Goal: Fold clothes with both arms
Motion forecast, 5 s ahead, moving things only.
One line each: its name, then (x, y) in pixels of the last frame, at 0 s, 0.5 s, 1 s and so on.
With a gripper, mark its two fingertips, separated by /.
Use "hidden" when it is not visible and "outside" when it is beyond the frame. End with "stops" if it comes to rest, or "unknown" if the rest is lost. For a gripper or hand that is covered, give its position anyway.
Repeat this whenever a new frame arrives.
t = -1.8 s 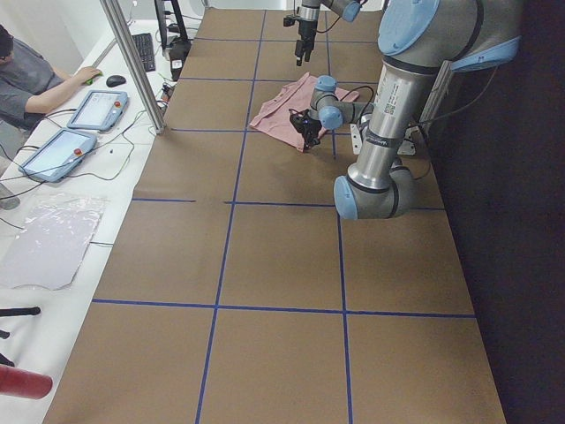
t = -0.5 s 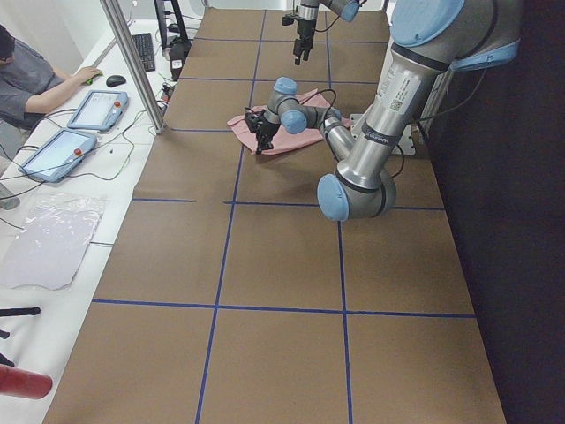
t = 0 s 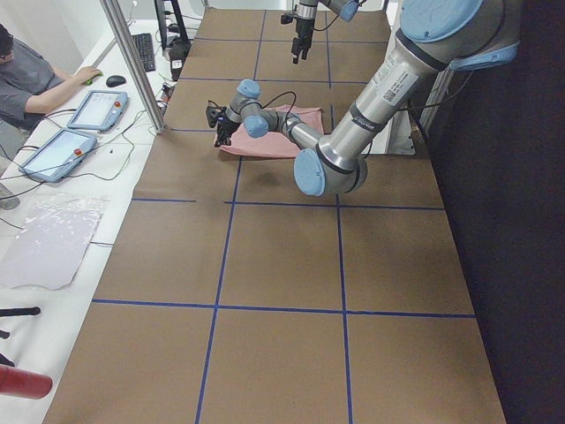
robot's left gripper: (218, 147)/(218, 147) (205, 146)/(205, 146) (193, 150)/(193, 143) (219, 148)/(216, 129) (272, 143)/(264, 127) (307, 156)/(295, 142) (314, 163)/(301, 151) (314, 163)/(302, 151) (314, 163)/(302, 151) (312, 162)/(305, 155) (311, 159)/(308, 157)

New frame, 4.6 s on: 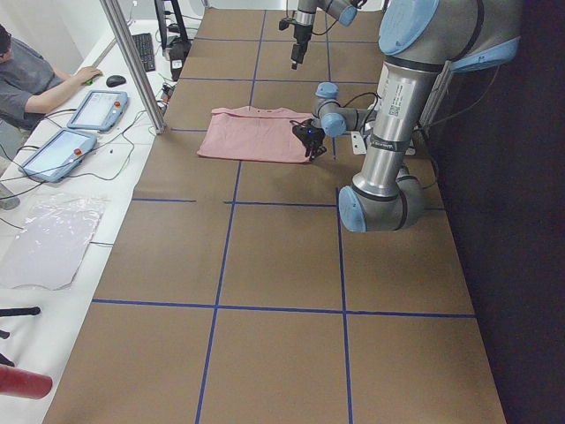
robot's left gripper: (311, 161)/(307, 156) (311, 159)/(310, 158) (312, 153)/(312, 153) (312, 151)/(312, 151) stops
robot's right gripper: (294, 70)/(299, 65) (294, 70)/(299, 65) (294, 71)/(299, 66) (297, 82)/(305, 76) (299, 102)/(309, 95) (299, 116)/(309, 107) (301, 120)/(311, 111) (304, 122)/(313, 113) (307, 121)/(311, 117) (308, 119)/(309, 118) (307, 115)/(308, 115)

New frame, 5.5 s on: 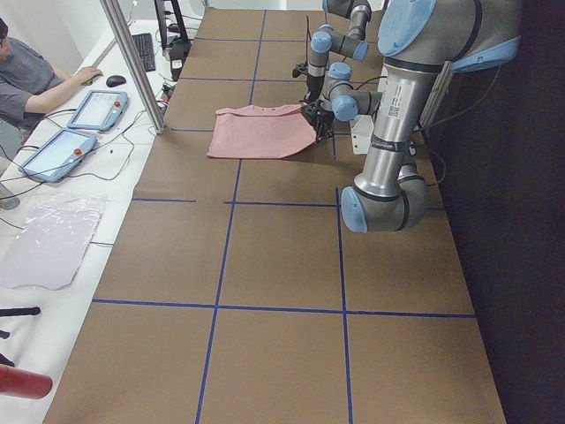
pink shirt: (264, 132) (269, 132) (275, 132) (280, 132) (274, 132) (261, 130) (254, 129) stops
robot's left gripper: (320, 140)/(320, 140) (337, 135)/(337, 135) (331, 135)/(331, 135) (316, 137)/(316, 136) (291, 139)/(290, 138) (245, 142)/(244, 142) (234, 152)/(228, 137) (230, 151)/(224, 133) (215, 162)/(215, 142) (204, 192)/(212, 171) (201, 236)/(217, 214)
robot's right gripper: (313, 109)/(314, 108) (329, 104)/(329, 103) (321, 104)/(322, 103) (310, 106)/(311, 106) (291, 106)/(292, 105) (249, 110)/(250, 109) (222, 104)/(229, 102) (211, 88)/(222, 84) (227, 63)/(233, 54) (256, 30)/(256, 21) (270, 15)/(269, 8)

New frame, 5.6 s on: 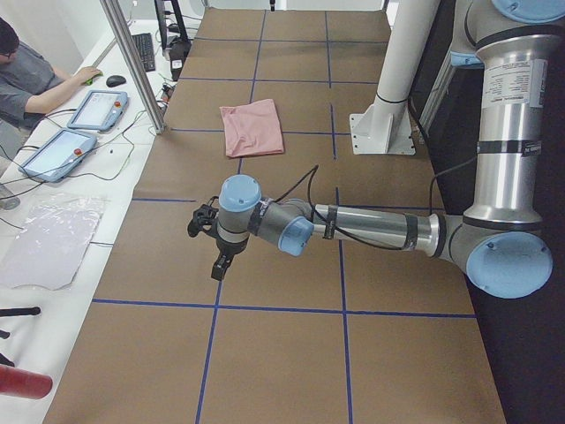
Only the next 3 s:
robot's left gripper: (224, 284)/(237, 258) (233, 305)/(247, 276) (236, 315)/(250, 285) (236, 315)/(250, 285) stops

